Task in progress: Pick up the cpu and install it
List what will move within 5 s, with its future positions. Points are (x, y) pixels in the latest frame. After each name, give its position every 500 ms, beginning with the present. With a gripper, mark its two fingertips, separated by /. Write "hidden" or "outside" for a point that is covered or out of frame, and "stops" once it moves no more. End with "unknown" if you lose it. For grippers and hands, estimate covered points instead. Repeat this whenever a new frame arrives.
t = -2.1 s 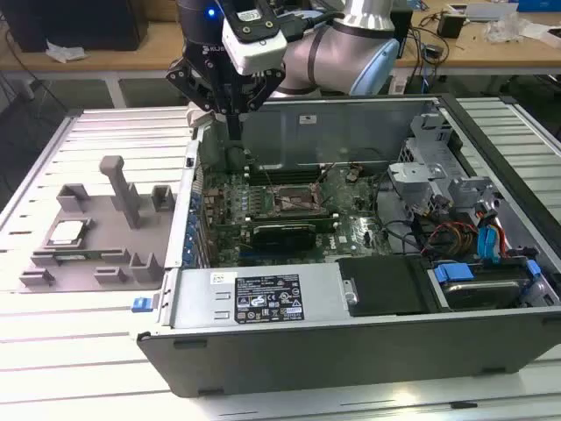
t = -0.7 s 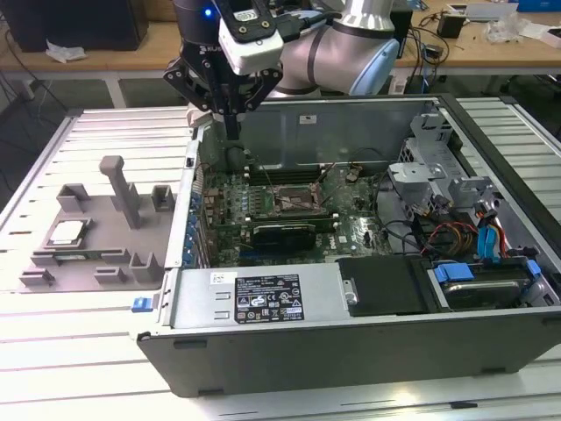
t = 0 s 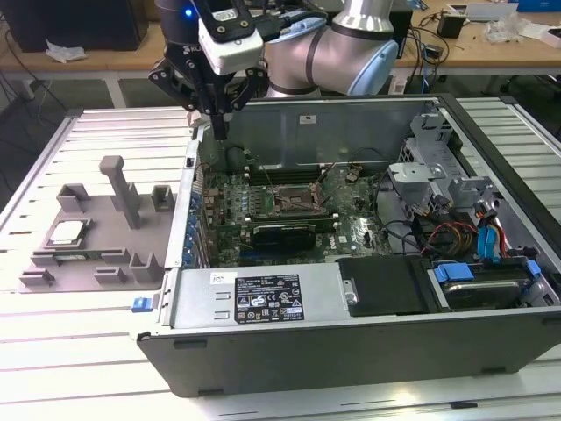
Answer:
gripper: (224, 136)/(224, 136) (218, 136)/(218, 136) (210, 136)/(209, 136) (204, 136)/(203, 136) (198, 136)/(197, 136) (192, 136)/(191, 136) (185, 136)/(185, 136) (177, 136)/(176, 136) (171, 135)/(170, 135) (163, 135)/(162, 135) (154, 135)/(153, 135)

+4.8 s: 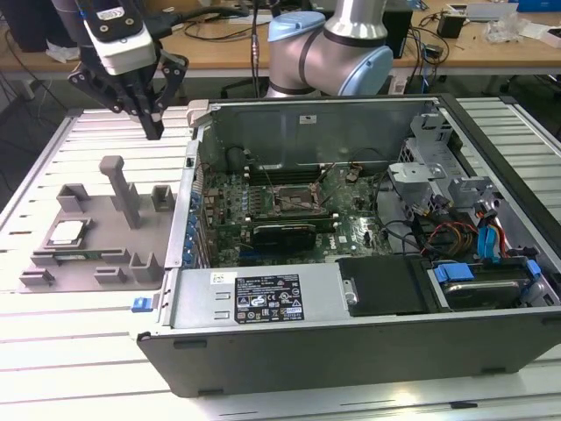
gripper: (158, 135)/(158, 135) (148, 136)/(148, 136) (143, 137)/(143, 137) (138, 138)/(138, 138) (130, 139)/(129, 139) (119, 140)/(119, 140) (109, 141)/(109, 141) (106, 141)/(106, 141) (105, 141)/(105, 141) (97, 143)/(96, 143) (96, 143)/(96, 143)

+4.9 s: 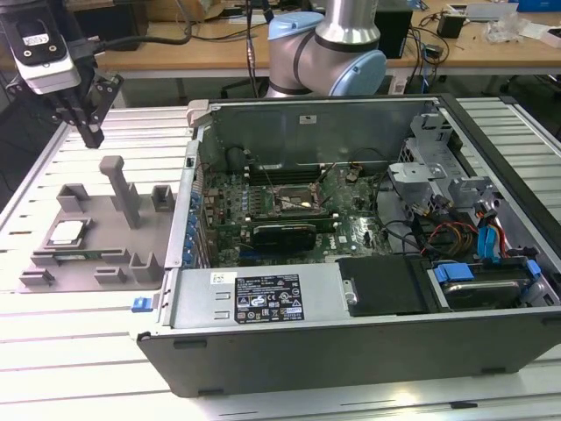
gripper: (96, 143)/(96, 143) (91, 144)/(90, 144) (81, 147)/(81, 147) (77, 152)/(77, 152) (73, 158)/(72, 158) (68, 161)/(68, 161) (63, 165)/(63, 165) (60, 168)/(60, 168) stops

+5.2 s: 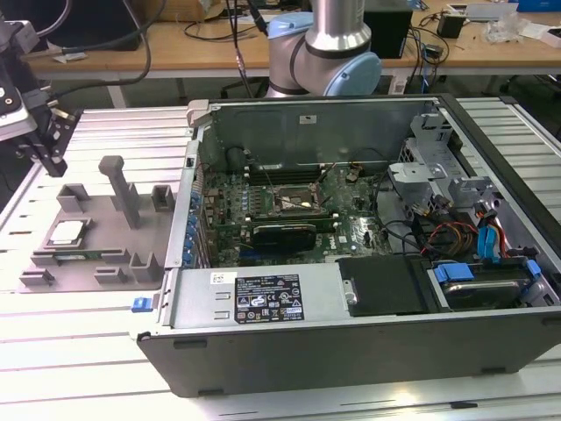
gripper: (59, 171)/(59, 171) (58, 176)/(57, 176) (57, 180)/(56, 180) (56, 182)/(55, 182) (55, 185)/(55, 185) (55, 187)/(55, 187) (56, 192)/(56, 192) (57, 198)/(56, 198) (56, 204)/(56, 204) (57, 209)/(56, 209) (60, 214)/(59, 214)

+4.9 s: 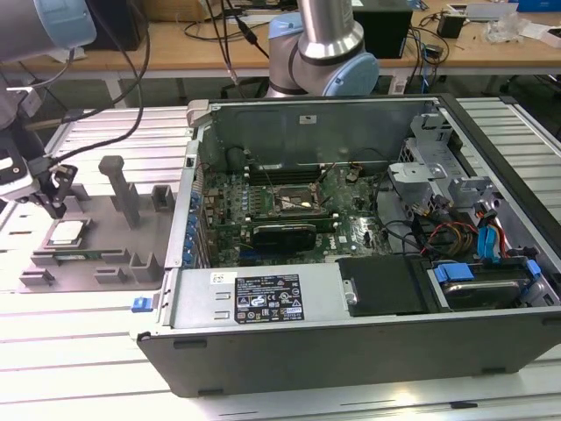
gripper: (59, 213)/(59, 213) (61, 219)/(60, 219) (61, 222)/(60, 222) (62, 222)/(59, 222) (72, 221)/(49, 222) (76, 220)/(44, 221) (76, 221)/(44, 222) (78, 223)/(46, 224) (81, 225)/(50, 227) stops

